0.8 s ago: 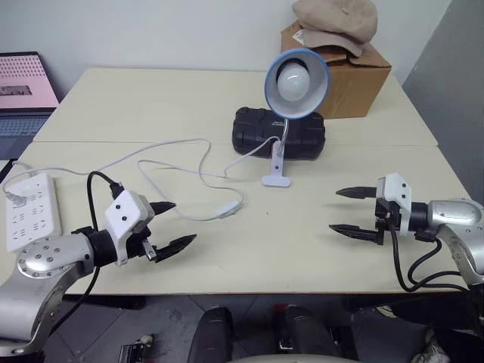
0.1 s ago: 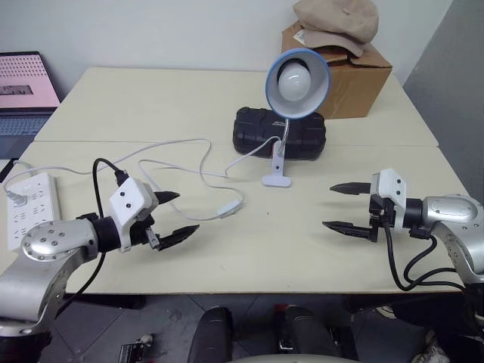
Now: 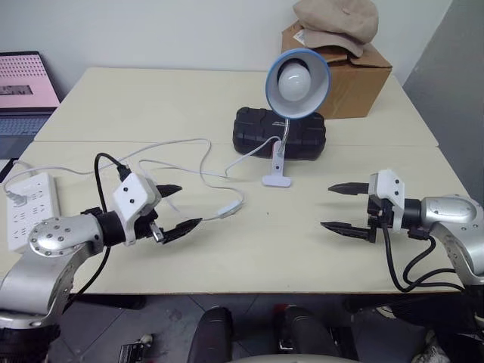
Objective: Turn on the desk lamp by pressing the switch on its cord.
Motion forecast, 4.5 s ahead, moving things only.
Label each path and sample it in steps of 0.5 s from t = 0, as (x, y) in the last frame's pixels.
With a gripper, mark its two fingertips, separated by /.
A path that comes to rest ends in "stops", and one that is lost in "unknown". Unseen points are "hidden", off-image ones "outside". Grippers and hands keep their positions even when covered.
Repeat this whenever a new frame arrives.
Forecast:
white inline cord switch: (229, 209) (229, 209) (229, 209) (230, 209) (231, 210) (235, 210) (238, 210) (240, 214) (240, 213) (235, 206)
left gripper: (182, 188)/(203, 219) (197, 193)/(213, 220) (213, 199)/(223, 221) (221, 205)/(227, 220) (224, 210)/(228, 219) (228, 210)/(231, 219) (231, 209)/(234, 219) (233, 212)/(236, 221) (234, 211)/(237, 221) (228, 206)/(232, 215)
right gripper: (327, 188)/(321, 223) (323, 191)/(314, 225) (318, 193)/(307, 228) (309, 189)/(297, 225) (281, 183)/(273, 221) (260, 190)/(257, 227) (238, 197)/(240, 234) (241, 207)/(242, 222) (238, 201)/(240, 218) (257, 187)/(255, 220)

